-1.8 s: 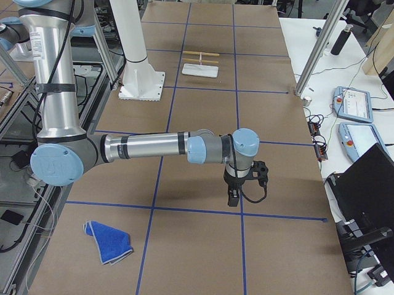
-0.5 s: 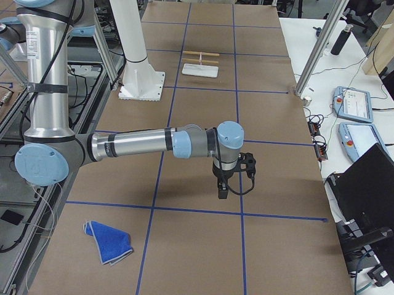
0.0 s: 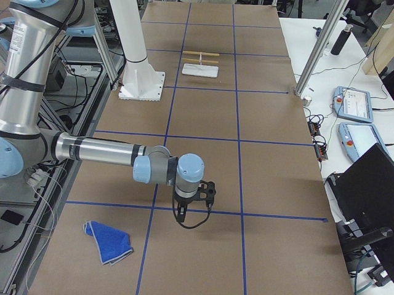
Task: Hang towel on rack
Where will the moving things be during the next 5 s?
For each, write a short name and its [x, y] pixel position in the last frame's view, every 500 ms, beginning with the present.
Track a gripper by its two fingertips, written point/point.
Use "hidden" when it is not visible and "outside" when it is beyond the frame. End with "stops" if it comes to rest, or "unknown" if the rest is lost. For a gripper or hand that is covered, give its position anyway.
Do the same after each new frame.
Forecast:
blue towel: [110, 242] [110, 242] [110, 242] [110, 242] [110, 242] [110, 242] [109, 243] [109, 245] [110, 246] [112, 247] [130, 238]
robot's right gripper: [184, 196]/[181, 217] [147, 215]/[142, 236] [131, 233]/[127, 255] [127, 236]/[123, 259] [128, 236]/[125, 259] [130, 238]/[127, 261] [129, 243]/[126, 259] [128, 246]/[126, 256] [128, 247]/[127, 255] [130, 249]/[130, 250] [149, 234]/[149, 234]

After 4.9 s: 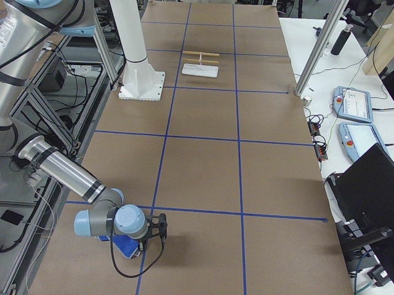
blue towel: [124, 242] [173, 209] [222, 177] [244, 146] [241, 114] [238, 84] [238, 72] [239, 61] [240, 56] stops
robot's left gripper: outside outside outside outside outside/[239, 1] [245, 16]/[242, 20] [242, 28]/[247, 30] [239, 35]/[251, 34] [239, 43]/[253, 40] [234, 49]/[248, 46] [235, 50]/[247, 47]
robot's right gripper: [145, 237]/[145, 237] [190, 204]/[190, 205] [243, 158]/[243, 158] [260, 114]/[260, 115] [256, 82]/[256, 82] [238, 65]/[238, 66] [238, 51]/[238, 51] [243, 43]/[243, 44] [246, 36]/[246, 36] [245, 33]/[246, 33] [241, 35]/[242, 35]

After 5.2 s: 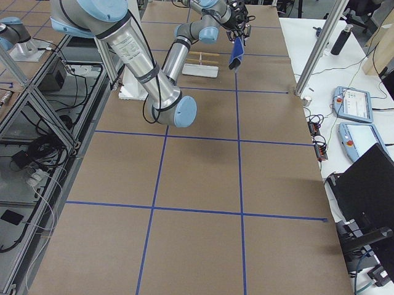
blue towel: [237, 54] [237, 55] [231, 53] [222, 49] [215, 45] [213, 47] [211, 50] stops
robot's left gripper: [238, 50]/[244, 48] [241, 49]/[241, 49] [239, 47]/[239, 47] [227, 42]/[227, 42] [216, 42]/[216, 42] [210, 45]/[210, 45] [208, 45]/[212, 45] [212, 43]/[218, 43] [220, 37]/[229, 36] [232, 25]/[236, 24] [239, 12]/[239, 14]
robot's right gripper: [241, 35]/[241, 36] [239, 33]/[241, 40] [239, 44]/[241, 58] [247, 68]/[248, 81] [254, 87]/[256, 100] [264, 109]/[270, 122] [271, 123]/[279, 138] [272, 127]/[280, 141] [270, 136]/[278, 152] [262, 155]/[268, 173] [258, 161]/[265, 180]

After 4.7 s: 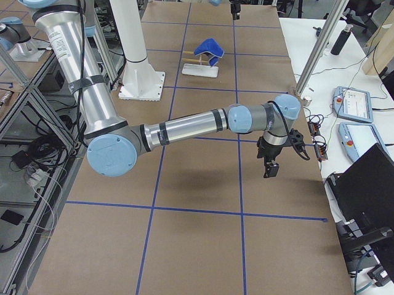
robot's left gripper: [235, 20]/[238, 20] [240, 9]/[239, 13] outside/[234, 6] outside outside outside outside outside outside stops
robot's right gripper: [259, 159]/[266, 177] [258, 162]/[264, 180] [257, 163]/[263, 181] [252, 172]/[257, 192] [229, 195]/[232, 217] [226, 195]/[229, 218] [225, 195]/[227, 217] [222, 197]/[224, 219] stops

